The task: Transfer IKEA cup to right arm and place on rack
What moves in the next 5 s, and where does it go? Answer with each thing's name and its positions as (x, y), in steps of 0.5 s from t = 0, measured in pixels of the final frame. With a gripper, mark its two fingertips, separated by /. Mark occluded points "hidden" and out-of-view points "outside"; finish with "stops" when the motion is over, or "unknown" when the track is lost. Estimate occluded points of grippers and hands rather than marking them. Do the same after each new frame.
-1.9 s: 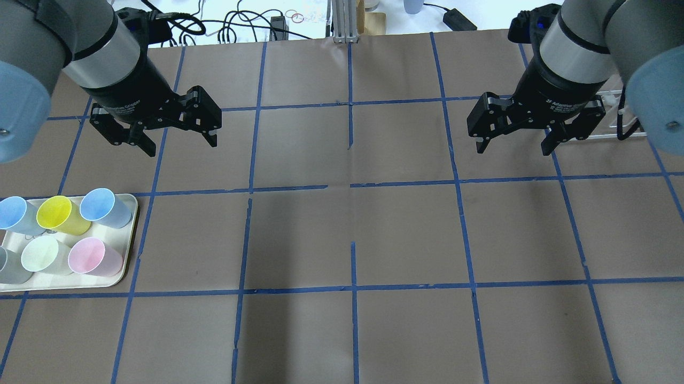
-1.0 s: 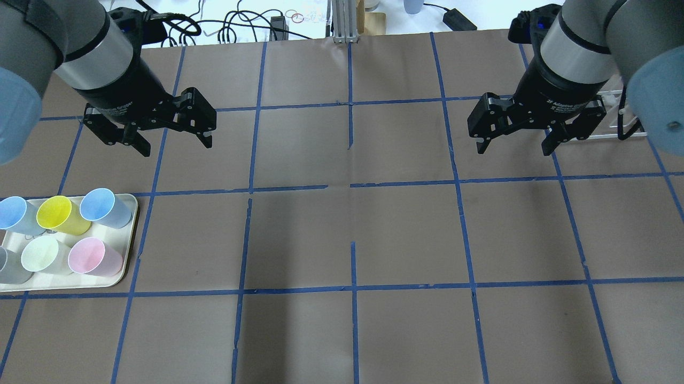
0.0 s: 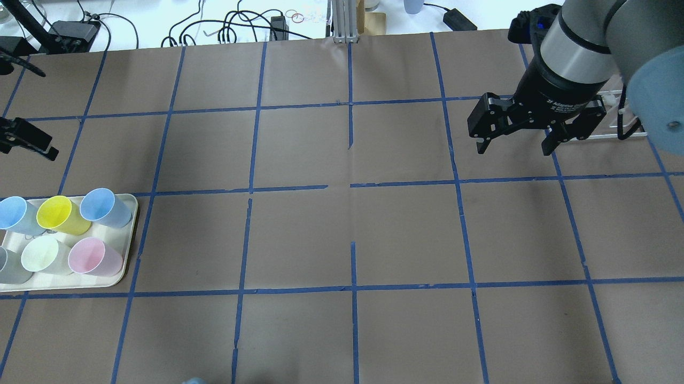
light blue plastic cup: (20, 217) (20, 217) (20, 217) (19, 215) (15, 210) (11, 204) (14, 194) (44, 169) (88, 136) (167, 83) (235, 44)
robot's left gripper: (9, 148)/(52, 155) outside/(9, 181) outside/(13, 206) outside/(23, 216) (3, 211)/(19, 215) (8, 211)/(9, 211) outside outside (85, 145)/(86, 145) (170, 98)/(171, 97) (231, 67)/(231, 65)
robot's right gripper: (482, 148)/(542, 150) (483, 147)/(542, 149) (483, 147)/(542, 149) (483, 147)/(542, 149) (481, 147)/(540, 149) (476, 144)/(534, 146) (412, 125)/(463, 141) (360, 67)/(399, 108) outside/(388, 67) (392, 5)/(384, 74) (390, 10)/(383, 77)

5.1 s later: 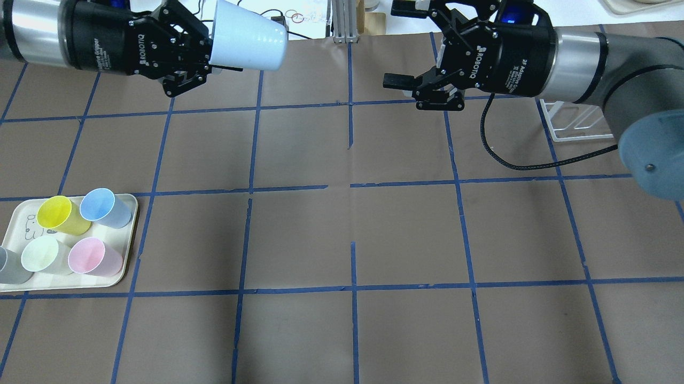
light blue plastic cup: (248, 37) (312, 33) (338, 37) (346, 37) (348, 36) (348, 37) (346, 42) (362, 35) (387, 20) (427, 29) (481, 76)
robot's left gripper: (246, 63)/(246, 61) (309, 61)/(309, 59) (335, 68)/(336, 66) (340, 69)/(341, 66) (343, 68)/(343, 66) (343, 68)/(344, 66) (343, 69)/(343, 67) (337, 84)/(344, 51) (324, 96)/(338, 28) (304, 109)/(328, 52) (235, 127)/(275, 98)
robot's right gripper: (390, 10)/(383, 76) (389, 10)/(381, 76) outside/(379, 67) (375, 5)/(364, 77) (374, 4)/(363, 78) (371, 5)/(361, 80) (358, 17)/(351, 78) (358, 16)/(352, 71) outside/(389, 47) outside/(432, 51) (470, 67)/(492, 98)

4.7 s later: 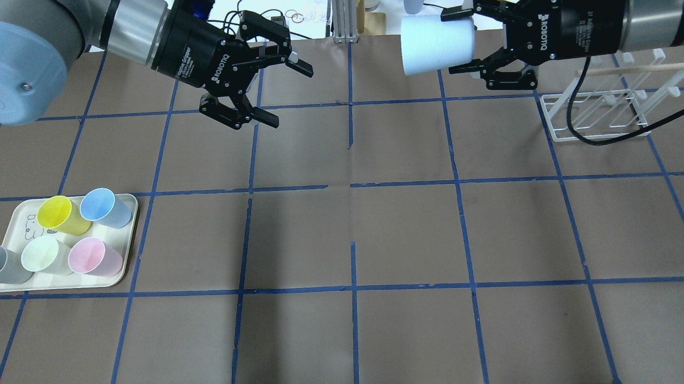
light blue plastic cup: (437, 45) (508, 95) (572, 122) (604, 109) (619, 101) (628, 96) (624, 96) (619, 98) (613, 100) (609, 105) (604, 110)
robot's left gripper: (281, 121)/(312, 75) (207, 126)/(251, 104) (159, 120)/(211, 108) (173, 111)/(227, 106) (171, 104)/(226, 100) (169, 106)/(224, 102) (170, 106)/(224, 102) (170, 106)/(224, 102) (162, 106)/(218, 101) stops
robot's right gripper: (442, 20)/(449, 66) (498, 101)/(529, 118) (566, 116)/(605, 109) (592, 99)/(629, 86) (616, 95)/(653, 84) (620, 90)/(656, 79) (616, 90)/(651, 80) (613, 89)/(646, 79) (606, 93)/(639, 84) (601, 98)/(633, 89) (597, 103)/(627, 95)

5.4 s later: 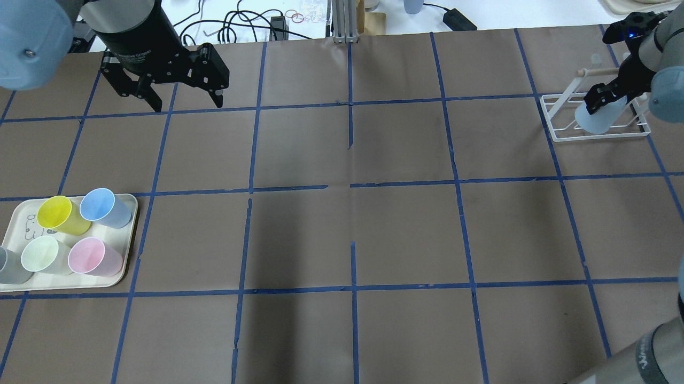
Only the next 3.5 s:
robot's right gripper: (594, 107)/(623, 98) (590, 109)/(622, 101) (596, 104)/(639, 92) (604, 106)/(655, 99) (550, 122)/(608, 120) (492, 148)/(551, 146) (486, 161)/(547, 159) (489, 169)/(550, 167)

